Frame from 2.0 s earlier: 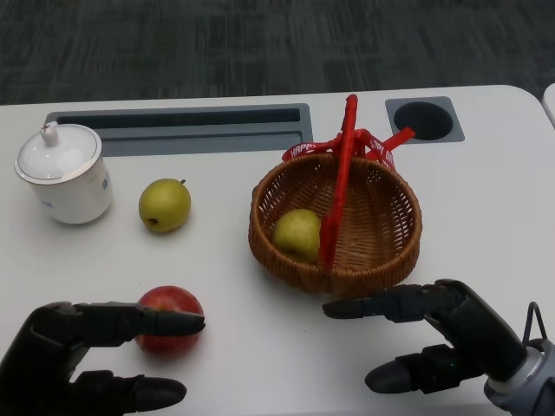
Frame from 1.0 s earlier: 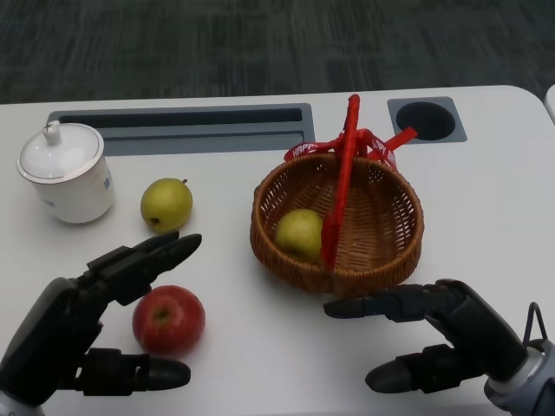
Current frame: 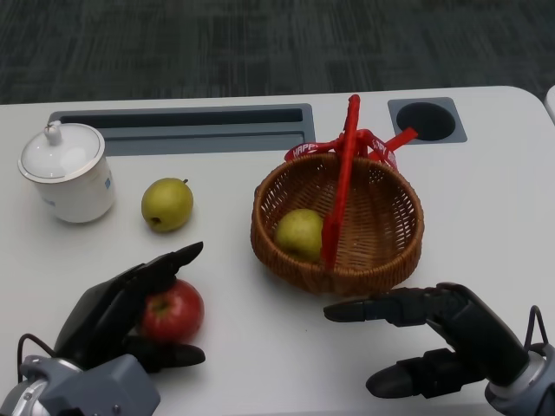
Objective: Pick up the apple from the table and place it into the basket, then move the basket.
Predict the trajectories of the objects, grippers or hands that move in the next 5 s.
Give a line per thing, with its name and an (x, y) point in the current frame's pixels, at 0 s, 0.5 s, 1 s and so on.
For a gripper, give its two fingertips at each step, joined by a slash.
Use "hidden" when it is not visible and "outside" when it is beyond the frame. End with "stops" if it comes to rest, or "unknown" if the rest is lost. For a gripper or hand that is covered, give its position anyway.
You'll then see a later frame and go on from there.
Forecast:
red apple: (169, 313) (173, 309) (177, 304) (184, 286) (199, 231) (239, 168) (282, 165) (286, 188) (290, 211) stops
left gripper: (204, 356)/(202, 245) (211, 352)/(210, 257) (218, 348)/(217, 268) (227, 333)/(226, 259) (242, 280)/(242, 206) (280, 213)/(282, 138) (320, 197)/(323, 115) (323, 203)/(320, 105) (325, 209)/(318, 94) (288, 237)/(286, 121) (251, 265)/(255, 148)
right gripper: (368, 386)/(325, 312) (367, 389)/(324, 317) (366, 393)/(324, 321) (366, 394)/(323, 325) (366, 397)/(322, 327) (366, 401)/(321, 329) (369, 404)/(322, 329) (372, 407)/(324, 332) (375, 410)/(326, 335) (387, 373)/(339, 301) (399, 335)/(353, 268)

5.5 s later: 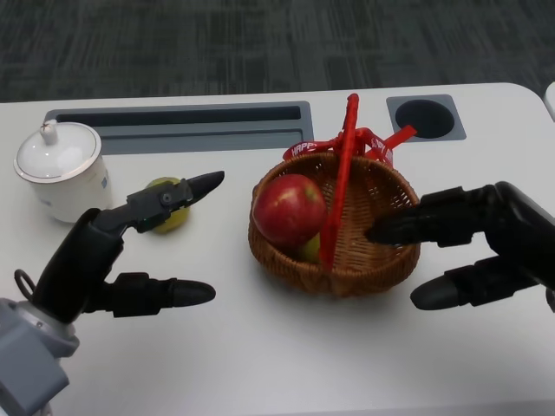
red apple: (290, 211) (290, 211) (290, 211) (290, 211) (277, 204) (311, 211) (315, 211) (372, 168) (422, 138) (436, 132) (446, 125)
wicker basket with red handle: (336, 217) (336, 217) (336, 217) (335, 217) (321, 205) (326, 199) (330, 195) (392, 158) (447, 134) (462, 131) (472, 126)
yellow-green pear: (303, 240) (303, 240) (303, 240) (303, 240) (290, 230) (291, 208) (300, 198) (366, 152) (434, 131) (449, 127) (460, 123)
left gripper: (214, 293)/(223, 175) (209, 316)/(219, 202) (206, 327)/(219, 218) (218, 323)/(227, 218) (220, 329)/(226, 226) (216, 328)/(220, 228) (213, 327)/(217, 232) (208, 354)/(212, 258) (203, 414)/(211, 335) (205, 414)/(215, 359) (214, 414)/(225, 363)
right gripper: (412, 298)/(366, 234) (396, 285)/(350, 230) (395, 306)/(343, 263) (390, 289)/(336, 249) (375, 278)/(326, 239) (366, 279)/(330, 247) (368, 276)/(335, 243) (407, 239)/(386, 201) (449, 199)/(432, 161) (461, 196)/(443, 155) (464, 194)/(452, 147)

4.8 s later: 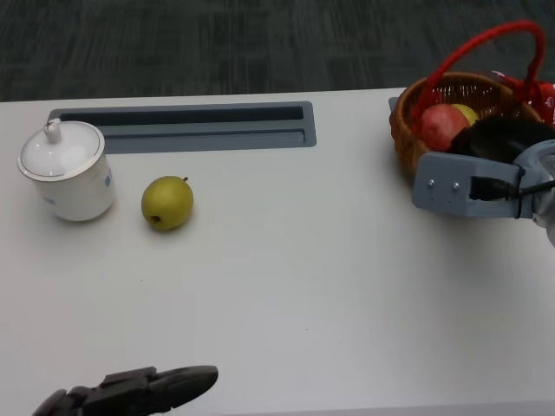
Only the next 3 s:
red apple: (444, 129) (450, 119) (460, 130) (470, 142) (480, 153) (484, 155) (488, 156)
left gripper: (206, 414)/(217, 373) (225, 414)/(238, 349) (222, 408)/(235, 334) (219, 400)/(232, 319) (216, 392)/(229, 304) (204, 379)/(217, 289) (192, 366)/(205, 273)
right gripper: (467, 194)/(449, 151) (460, 195)/(456, 142) (456, 203)/(444, 139) (452, 211)/(431, 135) (448, 218)/(419, 132) (407, 269)/(373, 178) (366, 319)/(327, 224)

